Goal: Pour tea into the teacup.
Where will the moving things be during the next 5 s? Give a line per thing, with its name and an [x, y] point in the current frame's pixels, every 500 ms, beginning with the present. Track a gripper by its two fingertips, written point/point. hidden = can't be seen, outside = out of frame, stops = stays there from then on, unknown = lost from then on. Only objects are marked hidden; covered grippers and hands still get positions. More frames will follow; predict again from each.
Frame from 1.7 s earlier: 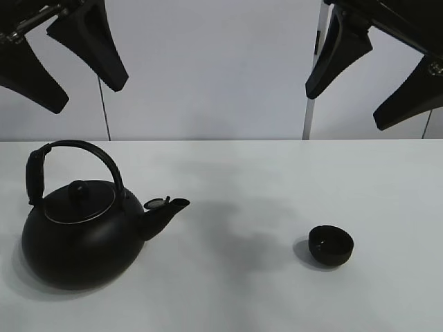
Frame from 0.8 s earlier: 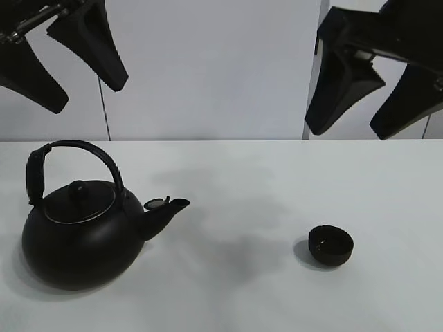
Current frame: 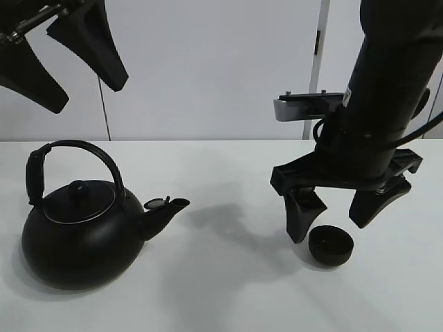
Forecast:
small black teacup: [331, 246] [331, 246] [330, 245] [328, 243] [311, 216] [276, 198] [252, 219] [252, 239] stops
right gripper: [296, 241]/[359, 226] [299, 243]/[362, 231] [303, 246]/[362, 237] [307, 253]/[353, 246] [291, 227]/[335, 222] [254, 209]/[299, 205] [232, 232]/[276, 224] [233, 253]/[276, 244] [231, 256]/[277, 247] [228, 246]/[277, 236] [247, 206]/[298, 201]

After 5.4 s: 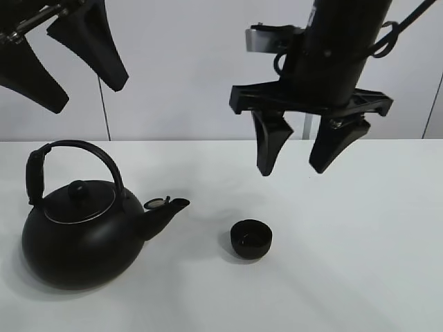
left gripper: [120, 88]/[60, 111] [120, 88]/[60, 111] [120, 88]/[60, 111] [120, 88]/[60, 111] [121, 86]/[61, 108] [124, 78]/[66, 98] outside [66, 2]/[8, 17] [61, 15]/[11, 23] [50, 41]/[14, 41] [38, 80]/[17, 79]
right gripper: [264, 174]/[318, 172] [335, 138]/[393, 136] [377, 160]/[437, 158] [352, 151]/[413, 158] [341, 147]/[403, 158] [341, 147]/[403, 158] [340, 146]/[401, 156] [338, 144]/[399, 154] stops

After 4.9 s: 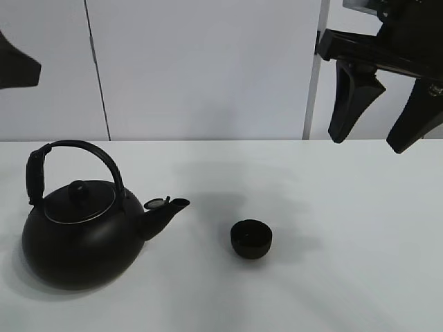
black teapot with arched handle: [89, 228] [89, 228] [89, 228] [89, 228] [89, 227] [89, 227] [100, 203] [129, 181] [158, 175] [167, 200] [159, 207]
left gripper: [39, 76]/[17, 75] [33, 101]/[18, 100] [58, 142]/[43, 138] [71, 178]/[58, 168] [71, 199]/[61, 178] [70, 200]/[56, 176] [74, 176]/[63, 149] [107, 151]/[93, 122] [151, 144]/[127, 114] [166, 173]/[139, 141] [162, 180]/[136, 146]

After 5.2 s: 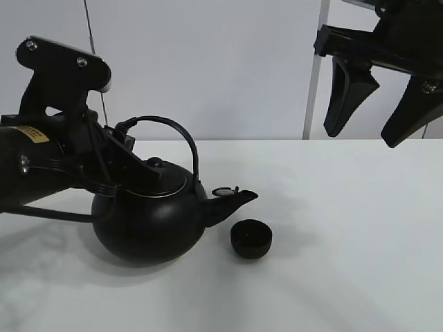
black teapot with arched handle: [154, 207] [152, 207] [147, 209] [145, 210] [145, 211] [144, 215] [147, 213] [135, 212] [125, 217] [124, 233] [126, 233]
left gripper: [159, 179]/[134, 145] [158, 182]/[134, 146] [156, 191]/[133, 147] [154, 195]/[133, 147] [154, 197]/[133, 149] [154, 201]/[134, 151] [153, 193]/[132, 149] [128, 187]/[104, 154] [110, 188]/[84, 162] [111, 205]/[87, 178] [110, 207]/[88, 179]

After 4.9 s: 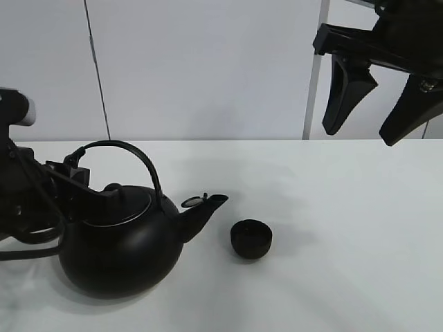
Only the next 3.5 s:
left gripper: [113, 205]/[89, 177] [100, 215]/[88, 185] [87, 226]/[87, 192] [112, 148]/[102, 133] [124, 92]/[97, 97] [116, 71]/[64, 94] [149, 97]/[93, 124] [163, 97]/[105, 123]

